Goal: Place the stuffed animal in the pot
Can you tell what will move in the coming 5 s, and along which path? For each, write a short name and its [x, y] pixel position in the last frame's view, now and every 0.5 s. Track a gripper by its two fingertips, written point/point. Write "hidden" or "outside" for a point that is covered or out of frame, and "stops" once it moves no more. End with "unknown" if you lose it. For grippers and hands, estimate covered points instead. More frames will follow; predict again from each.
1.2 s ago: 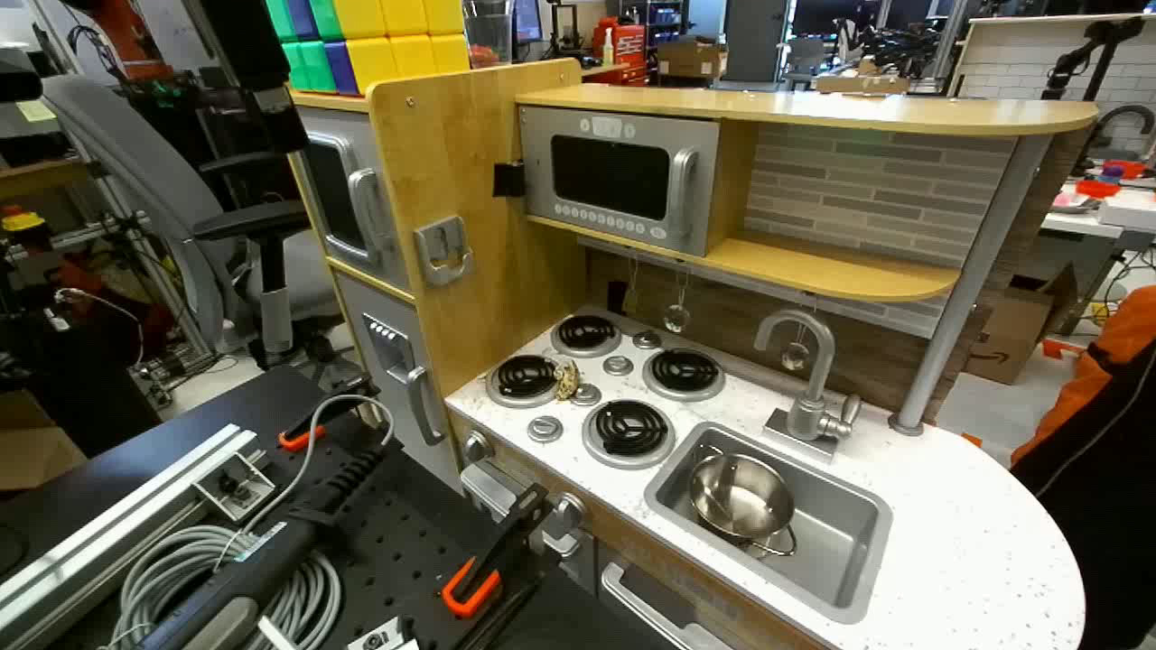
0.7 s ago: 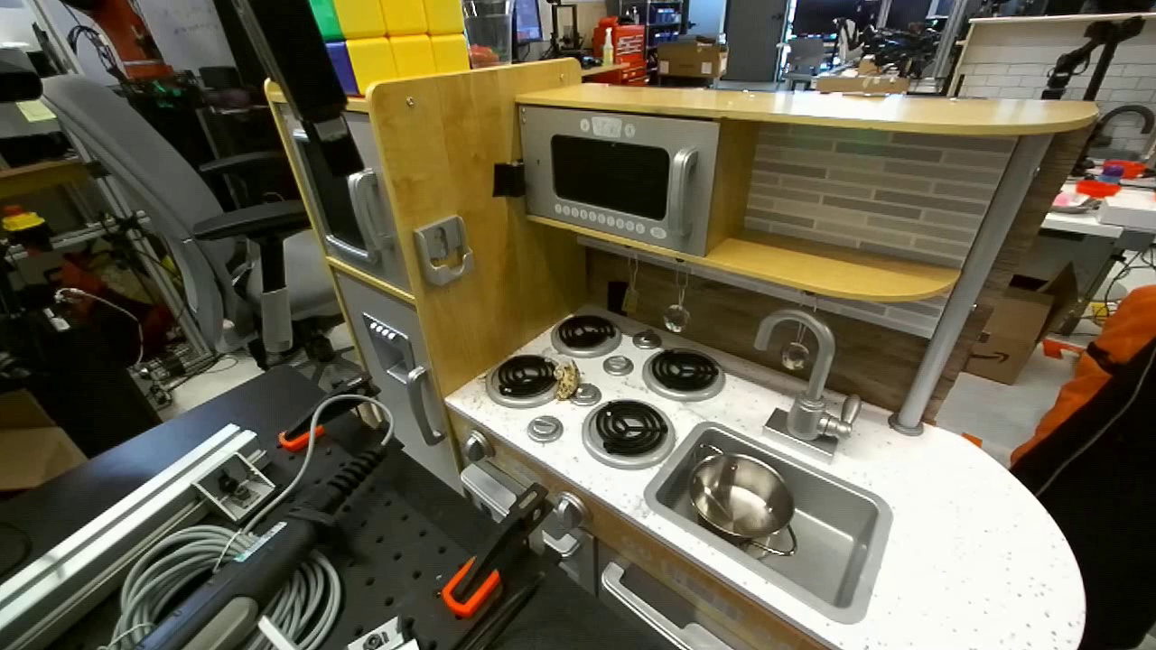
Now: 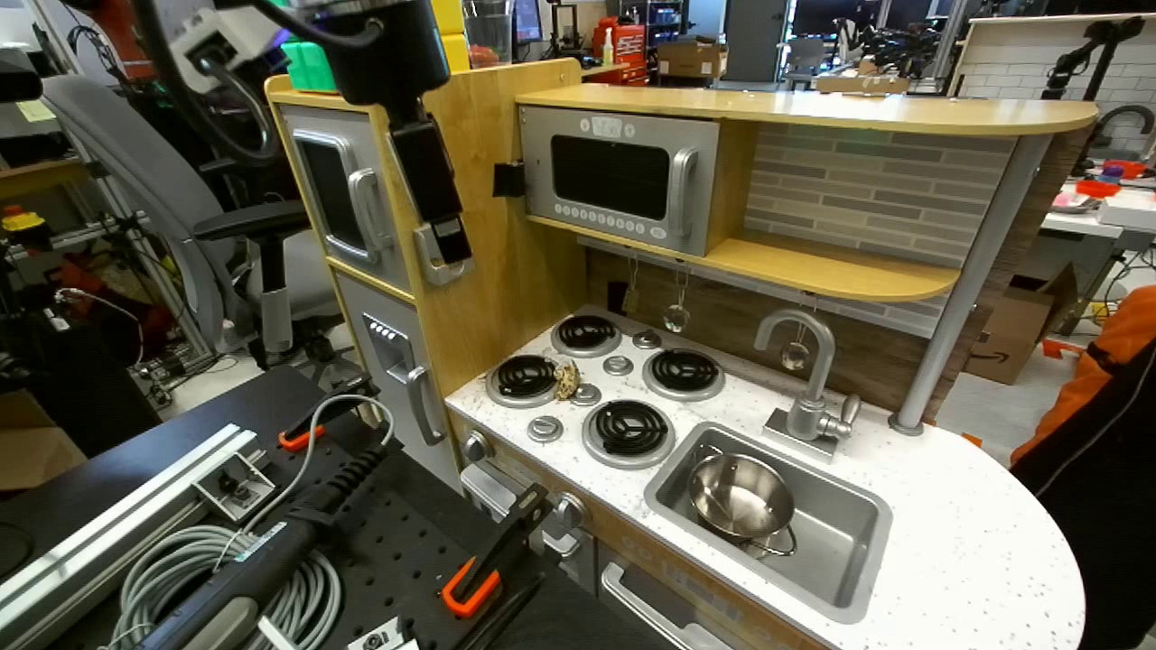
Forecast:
spotted stuffed animal: [567, 381] [567, 381] [567, 381] [567, 381] [567, 381] [567, 381] [567, 381] [567, 381] [567, 381] [568, 378] [598, 372]
gripper: [457, 256]/[445, 217] [481, 274]/[473, 238] [480, 286]/[477, 247] [521, 321]/[530, 277] [559, 333]/[577, 296] [561, 354]/[580, 323] [560, 354]/[580, 323] [561, 361]/[588, 327] [559, 384]/[590, 351] [568, 378]/[584, 363] [583, 370]/[588, 366]

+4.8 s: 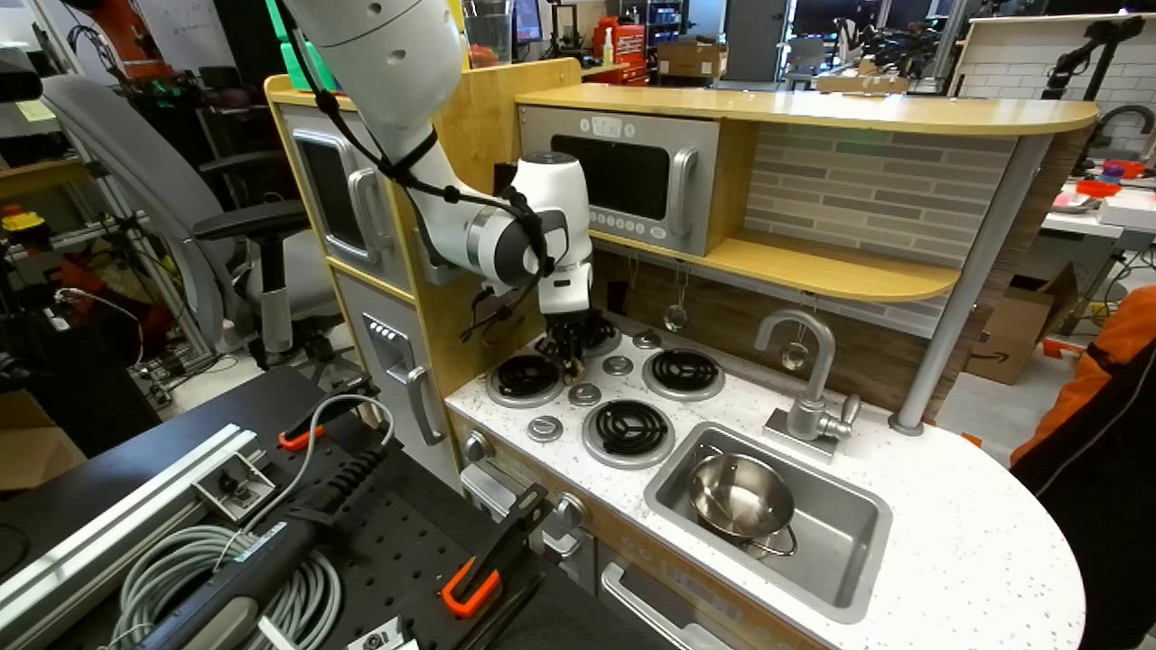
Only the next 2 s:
spotted stuffed animal: [569, 372] [643, 376] [732, 432] [739, 487] [719, 500]
gripper: [572, 373]/[578, 368] [644, 376]/[648, 372] [734, 437]/[740, 433] [745, 511]/[766, 503] [692, 465]/[742, 442]

